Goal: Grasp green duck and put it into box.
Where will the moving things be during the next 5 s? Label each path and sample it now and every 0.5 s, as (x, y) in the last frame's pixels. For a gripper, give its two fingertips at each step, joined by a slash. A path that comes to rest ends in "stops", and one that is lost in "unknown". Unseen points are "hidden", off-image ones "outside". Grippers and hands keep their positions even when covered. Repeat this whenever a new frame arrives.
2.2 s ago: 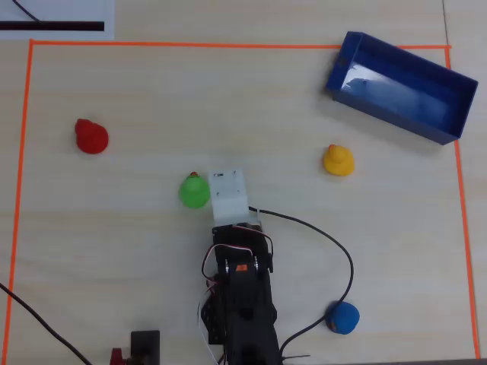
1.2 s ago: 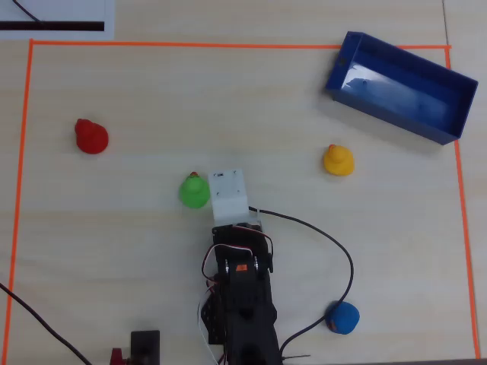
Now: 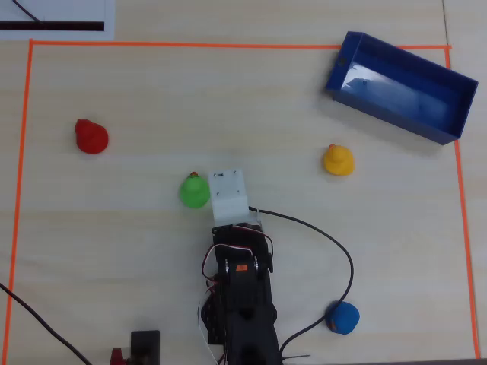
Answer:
gripper: (236, 229)/(235, 229) (236, 229)/(235, 229) (236, 229)/(235, 229) (236, 229)/(235, 229) (236, 229)/(235, 229) (235, 229)/(235, 229) (229, 207)/(215, 210) (211, 175)/(182, 185) (213, 190)/(180, 202) (209, 183)/(174, 196) (208, 178)/(181, 187)

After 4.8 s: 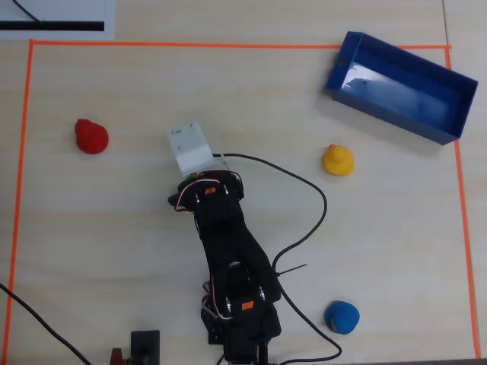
green rubber duck: (199, 190) (199, 188) (199, 190) (202, 191) hidden hidden hidden hidden hidden hidden (377, 69)
gripper: (209, 185)/(175, 197) (212, 158)/(199, 162) (216, 168)/(198, 173) (216, 175)/(197, 179) (220, 181)/(204, 184) (224, 174)/(220, 175) (239, 117)/(235, 118) (381, 52)/(376, 50) (401, 52)/(397, 50) (391, 57)/(378, 51) (379, 65)/(373, 60)

